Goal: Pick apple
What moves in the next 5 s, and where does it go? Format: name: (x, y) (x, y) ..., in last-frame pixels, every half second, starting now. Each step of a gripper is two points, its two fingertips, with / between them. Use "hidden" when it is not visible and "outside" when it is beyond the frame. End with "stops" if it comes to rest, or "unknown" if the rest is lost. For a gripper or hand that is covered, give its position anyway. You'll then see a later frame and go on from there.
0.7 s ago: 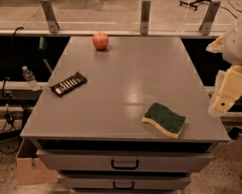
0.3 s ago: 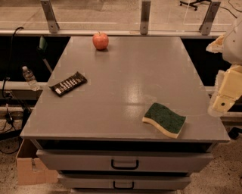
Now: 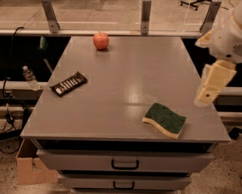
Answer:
red apple: (101, 41) (101, 41) (101, 41) (101, 41) (101, 41) (101, 41) (101, 41) (100, 41) (100, 41) (100, 40) (102, 34)
robot gripper: (200, 103)/(197, 44) (159, 84)/(163, 35) (134, 73)/(143, 31) (115, 65)/(129, 28) (106, 60)/(122, 26) (98, 54)/(116, 27) (92, 48)/(109, 30) (89, 45)/(103, 33) (90, 44)/(99, 35) (92, 44)/(97, 36) (94, 39)/(99, 31)

